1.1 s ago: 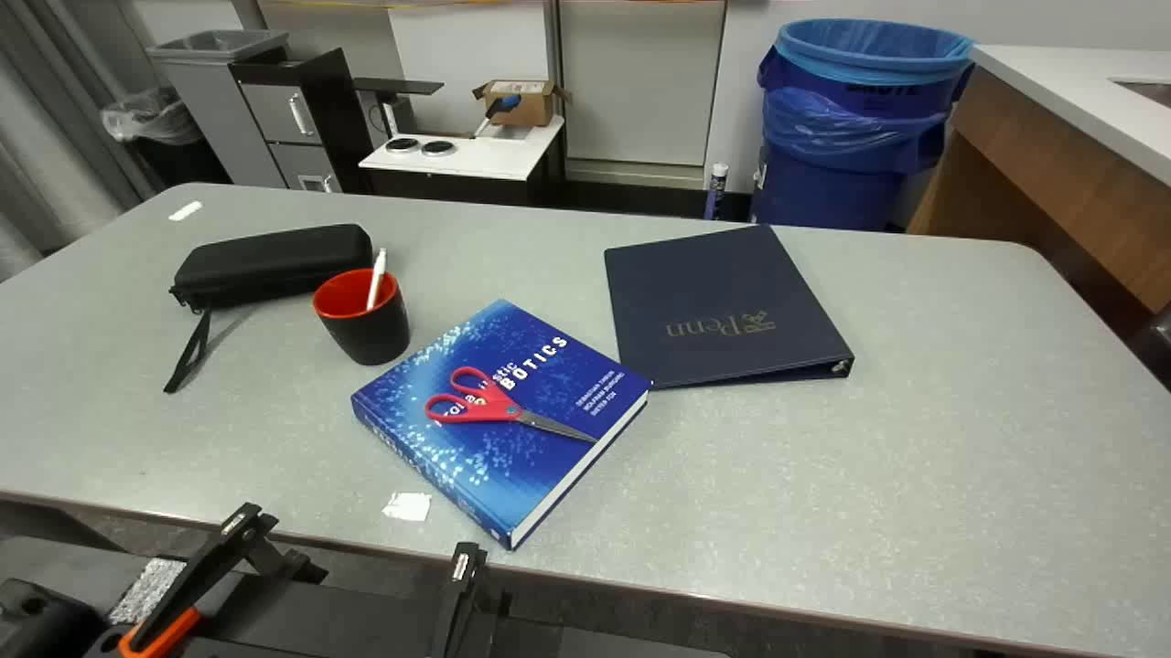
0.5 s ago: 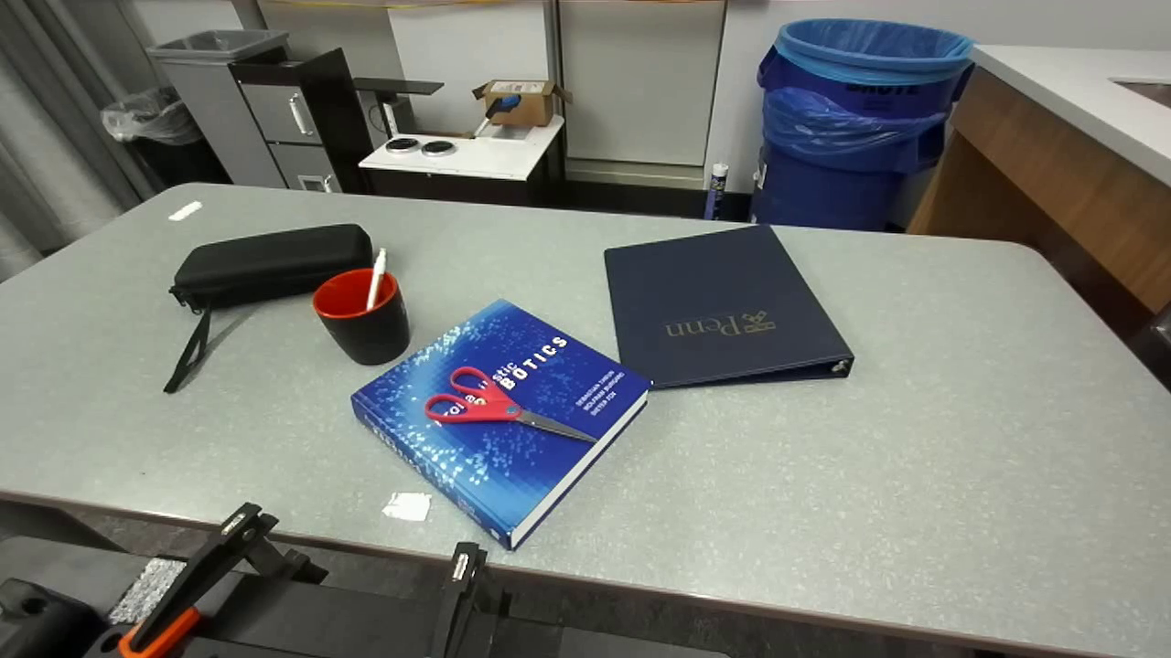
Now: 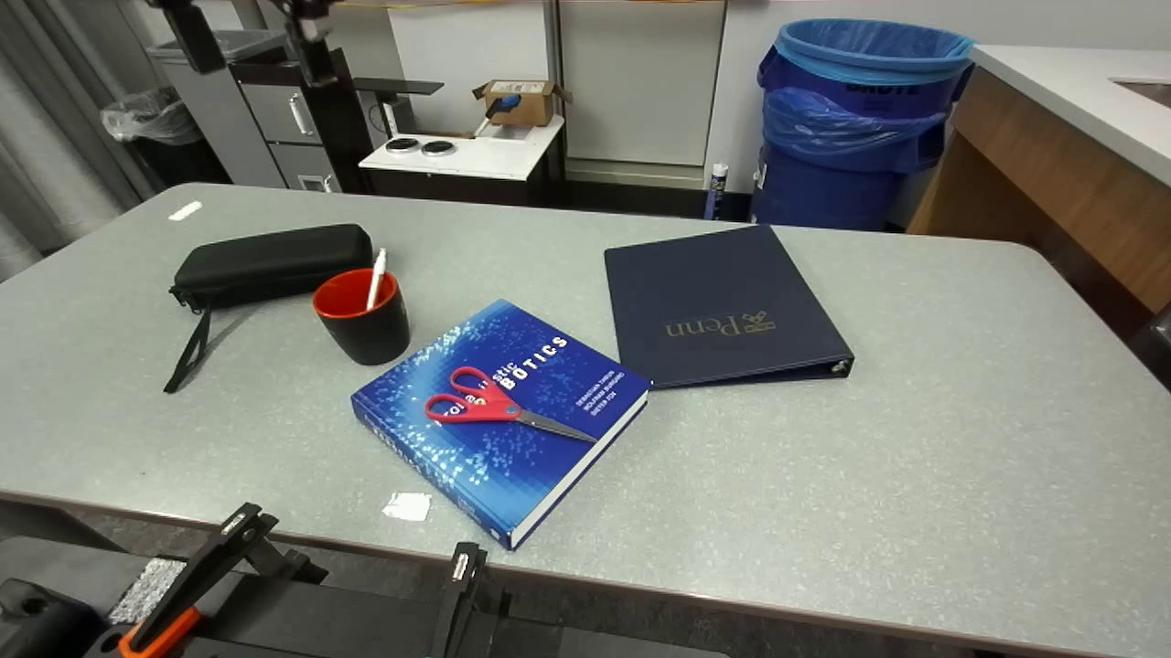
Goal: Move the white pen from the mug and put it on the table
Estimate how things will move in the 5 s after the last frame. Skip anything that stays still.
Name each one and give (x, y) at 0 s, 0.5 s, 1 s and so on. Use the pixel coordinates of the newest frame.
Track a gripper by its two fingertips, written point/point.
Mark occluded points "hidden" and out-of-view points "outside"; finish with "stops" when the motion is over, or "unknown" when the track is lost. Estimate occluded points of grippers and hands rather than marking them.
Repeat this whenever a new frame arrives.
white pen: (373, 298) (373, 298) (373, 298) (373, 298) (373, 298) (373, 298) (373, 298) (373, 298) (364, 292) (375, 246) (408, 201)
gripper: (322, 75)/(217, 66) (346, 108)/(251, 102) (380, 137)/(295, 133) (422, 223)/(355, 213) (424, 232)/(362, 221) (408, 240)/(348, 228) (414, 258)/(362, 248) (401, 265)/(381, 261) (387, 260)/(387, 260) (398, 203)/(398, 203) (442, 164)/(441, 164)

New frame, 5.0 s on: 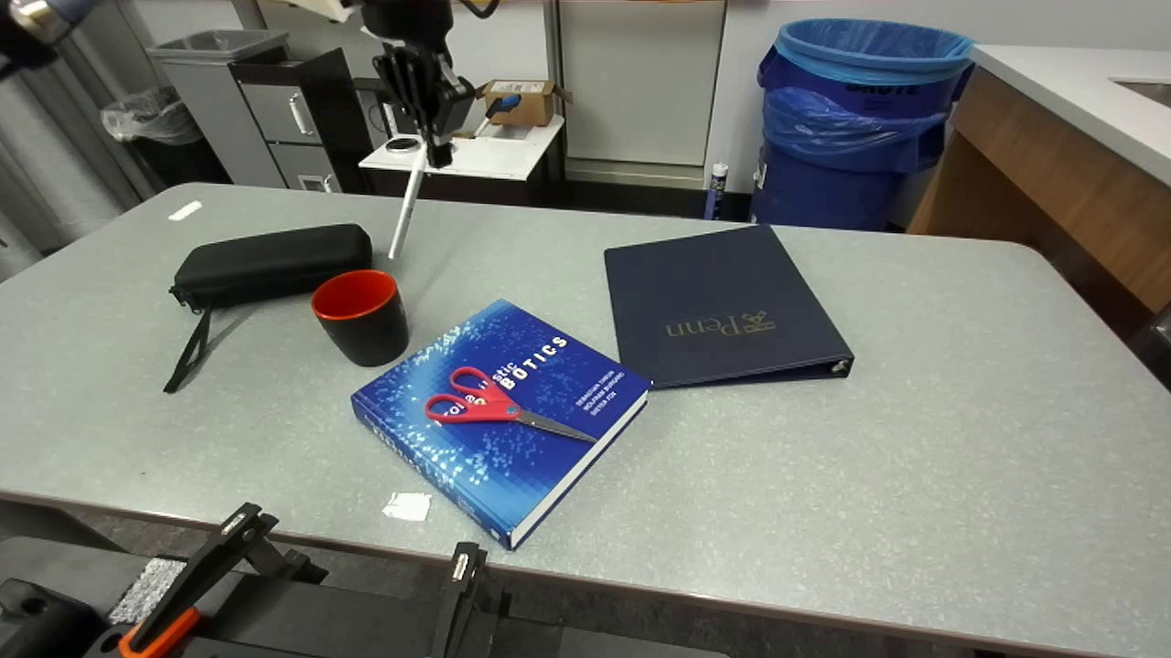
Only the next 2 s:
white pen: (408, 201) (433, 240) (458, 278) (472, 296) (485, 310)
gripper: (442, 164)/(441, 164) (476, 217)/(476, 217) (493, 255)/(493, 255) (525, 254)/(511, 244) (540, 214)/(513, 196)

